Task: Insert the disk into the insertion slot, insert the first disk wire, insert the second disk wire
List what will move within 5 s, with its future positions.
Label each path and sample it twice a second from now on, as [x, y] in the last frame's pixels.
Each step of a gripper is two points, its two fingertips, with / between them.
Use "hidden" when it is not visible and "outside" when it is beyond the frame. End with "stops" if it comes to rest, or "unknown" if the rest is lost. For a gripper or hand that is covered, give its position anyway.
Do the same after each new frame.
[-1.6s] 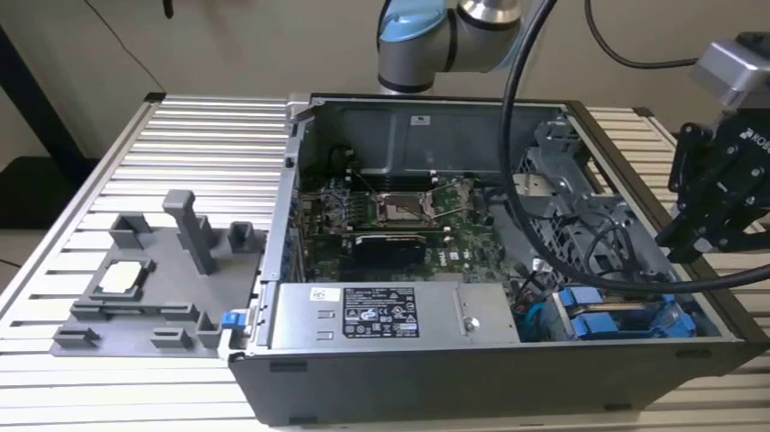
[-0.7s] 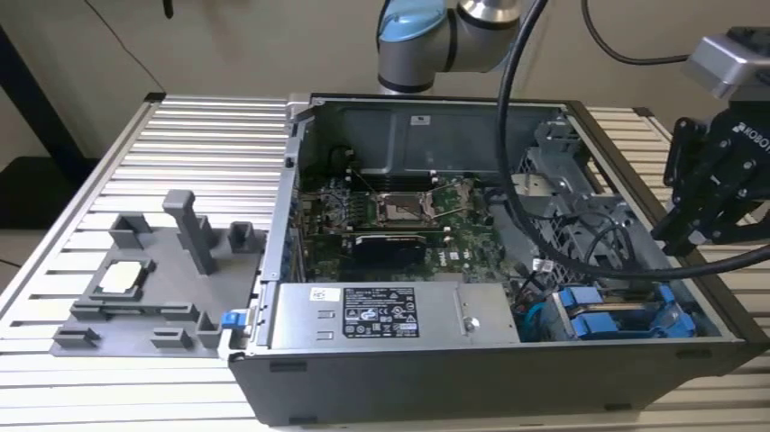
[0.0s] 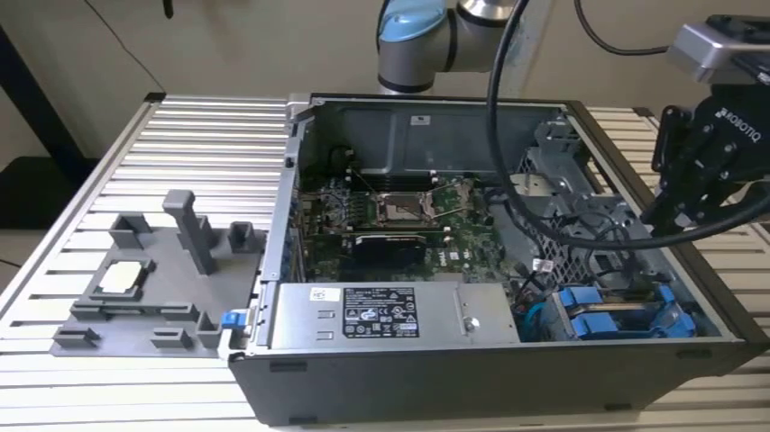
gripper: [652, 218]/[662, 231] [645, 209]/[654, 221] [638, 207]/[647, 220] [623, 207]/[631, 220] [603, 208]/[612, 220] [588, 206]/[596, 218] [580, 202]/[586, 214] [574, 203]/[581, 216] [568, 205]/[575, 218] stops

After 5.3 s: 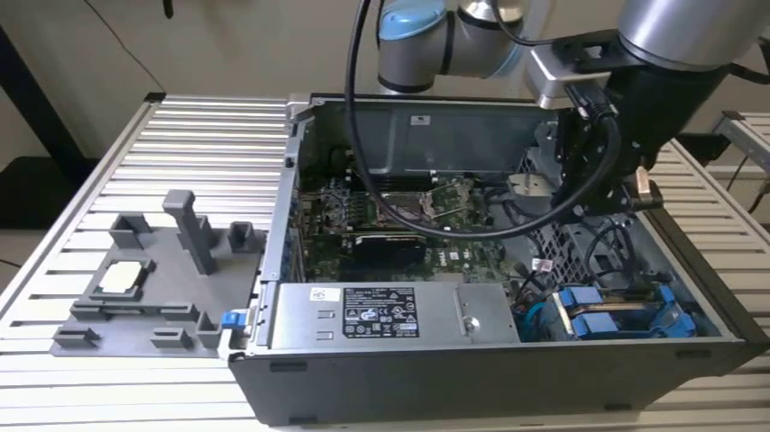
gripper: [563, 205]/[570, 218] [561, 206]/[568, 219] [560, 206]/[567, 219] [558, 206]/[565, 219] [558, 208]/[563, 218] [559, 210]/[562, 216] [560, 212]/[562, 216] [565, 217]/[568, 222] [573, 226]/[576, 231] [581, 236]/[584, 241] [589, 244]/[591, 250]

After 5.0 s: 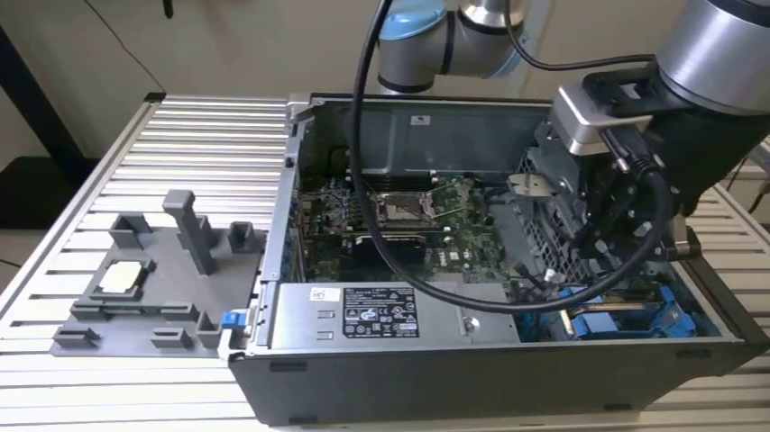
gripper: [589, 244]/[591, 250] [593, 251]/[596, 257] [598, 259]/[601, 264] [603, 265]/[606, 271] [610, 267]/[614, 272] [617, 268]/[621, 274] [618, 270]/[622, 275] [618, 272]/[622, 277] stops

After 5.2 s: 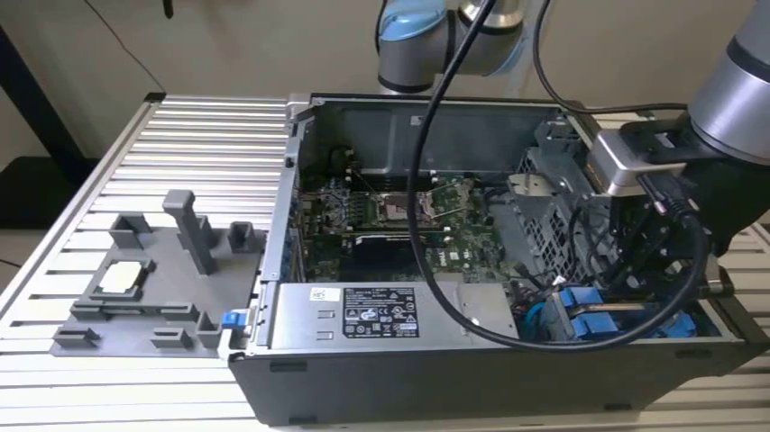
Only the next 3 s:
gripper: [619, 279]/[622, 284] [619, 280]/[622, 286] [617, 282]/[620, 288] [616, 277]/[623, 290] [622, 268]/[629, 280] [629, 259]/[637, 271] [632, 256]/[640, 269]

